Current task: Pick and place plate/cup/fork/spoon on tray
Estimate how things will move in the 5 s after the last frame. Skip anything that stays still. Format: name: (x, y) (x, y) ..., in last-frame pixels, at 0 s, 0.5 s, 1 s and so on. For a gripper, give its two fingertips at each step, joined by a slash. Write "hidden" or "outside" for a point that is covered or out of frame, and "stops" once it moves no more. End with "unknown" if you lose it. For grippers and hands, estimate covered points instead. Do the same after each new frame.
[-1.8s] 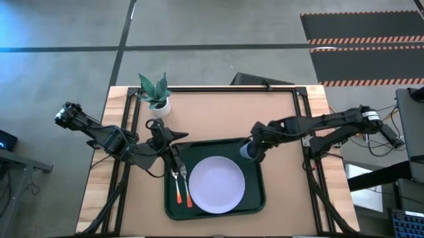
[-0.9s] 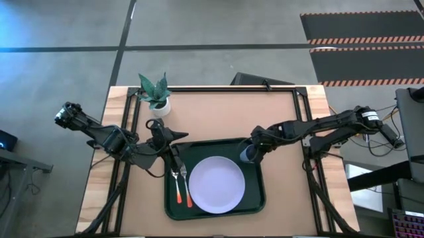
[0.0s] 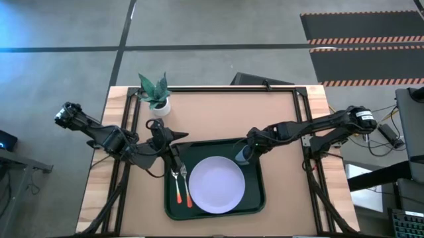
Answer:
robot's right gripper: (247, 151)/(247, 151) (254, 145)/(254, 145) (253, 145)/(253, 145) (248, 145)/(248, 145) (248, 146)/(248, 146) (248, 146)/(248, 146) (246, 147)/(247, 145) (245, 147)/(247, 144) (245, 139)/(247, 136) (259, 115)/(260, 112) (273, 105)/(274, 103)

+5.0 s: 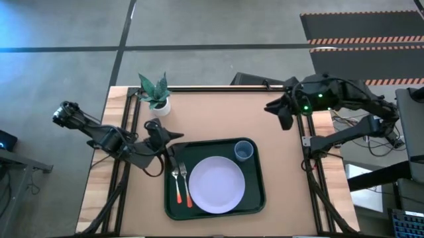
blue plastic cup: (244, 151) (244, 151) (244, 151) (244, 151) (244, 151) (244, 150) (246, 149) (248, 140) (253, 140) stops
dark green tray: (214, 178) (214, 178) (214, 178) (214, 178) (214, 178) (214, 177) (215, 175) (218, 165) (220, 164) stops
lavender plate: (217, 184) (217, 184) (217, 184) (217, 184) (217, 184) (217, 184) (217, 181) (221, 171) (224, 170) stops
orange-handled fork: (186, 185) (186, 185) (186, 185) (186, 185) (186, 185) (186, 184) (187, 180) (190, 171) (194, 168) stops
orange-handled spoon: (177, 184) (177, 184) (177, 184) (177, 184) (177, 184) (177, 182) (178, 179) (182, 169) (185, 166) stops
robot's left gripper: (184, 135)/(187, 143) (185, 138)/(188, 145) (186, 136)/(190, 143) (190, 134)/(193, 140) (172, 145)/(175, 150) (169, 147)/(172, 151) (176, 140)/(178, 143) (180, 131)/(182, 134) (185, 126)/(187, 128) (187, 126)/(190, 129) (175, 119)/(177, 122)
robot's right gripper: (273, 105)/(274, 103) (260, 115)/(261, 113) (261, 116)/(261, 113) (261, 117)/(262, 114) (262, 117)/(262, 114) (262, 117)/(263, 114) (262, 117)/(263, 114) (262, 117)/(263, 114) (262, 117)/(263, 114) (263, 119)/(264, 117) (265, 159)/(267, 157)

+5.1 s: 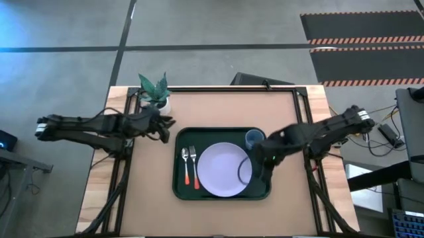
robot's right gripper: (262, 167)/(263, 165) (261, 190)/(262, 187) (265, 187)/(266, 184) (259, 197)/(260, 195) (258, 192)/(260, 189) (255, 191)/(257, 189) (254, 190)/(255, 188) (254, 187)/(256, 184) (255, 184)/(257, 181) (256, 180)/(257, 177) (257, 177)/(258, 174)

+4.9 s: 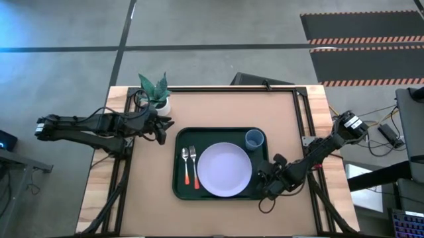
robot's left gripper: (172, 118)/(174, 121) (171, 118)/(173, 121) (172, 120)/(174, 123) (171, 121)/(173, 124) (173, 131)/(173, 134) (166, 135)/(164, 140) (166, 146)/(164, 150) (167, 145)/(166, 150) (166, 148)/(164, 153) (167, 150)/(165, 154) (169, 151)/(167, 155)
robot's right gripper: (257, 178)/(258, 175) (255, 173)/(256, 170) (252, 174)/(253, 171) (241, 176)/(241, 172) (247, 194)/(245, 189) (276, 168)/(274, 163) (313, 144)/(310, 140) (321, 142)/(318, 138) (312, 151)/(310, 147) (299, 166)/(296, 163) (294, 169)/(291, 166)

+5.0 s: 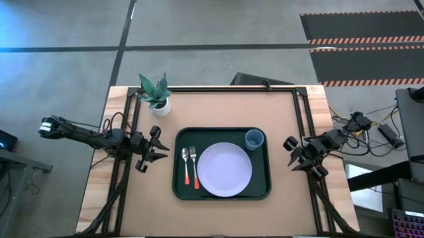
robot's left gripper: (169, 151)/(167, 155) (172, 143)/(172, 148) (175, 145)/(174, 149) (164, 141)/(163, 145) (163, 143)/(162, 147) (164, 145)/(163, 149) (166, 146)/(165, 150) (167, 146)/(167, 150) (168, 145)/(167, 149) (169, 146)/(169, 150) (167, 142)/(166, 147)
robot's right gripper: (294, 169)/(291, 166) (288, 164)/(286, 160) (286, 163)/(283, 160) (285, 163)/(283, 160) (280, 156)/(278, 152) (277, 156)/(275, 152) (276, 156)/(274, 153) (275, 157)/(273, 154) stops

